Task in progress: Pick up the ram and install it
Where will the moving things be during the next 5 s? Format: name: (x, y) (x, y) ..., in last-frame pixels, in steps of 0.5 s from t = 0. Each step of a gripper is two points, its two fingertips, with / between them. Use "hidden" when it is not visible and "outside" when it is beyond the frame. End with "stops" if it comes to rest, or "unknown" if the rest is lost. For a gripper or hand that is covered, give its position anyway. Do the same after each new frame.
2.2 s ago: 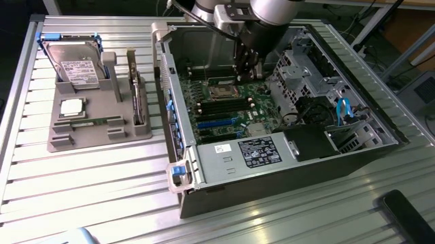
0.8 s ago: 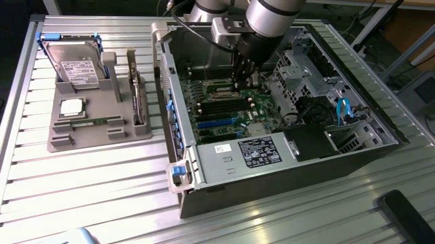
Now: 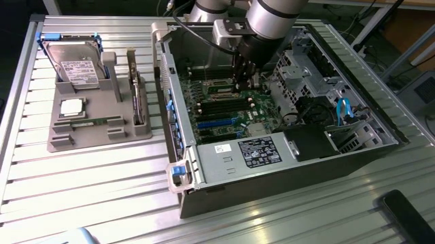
green RAM stick: (232, 88) (232, 88) (231, 88) (231, 89) (231, 90) (230, 91) (230, 93) (229, 95) (229, 96) stops
black robot gripper: (237, 89)/(237, 86) (237, 89)/(236, 86) (237, 88)/(236, 85) (236, 90)/(235, 87) (236, 91)/(235, 88) (235, 92)/(234, 89) (235, 94)/(234, 91) (234, 95)/(234, 93) (234, 97)/(233, 94) stops

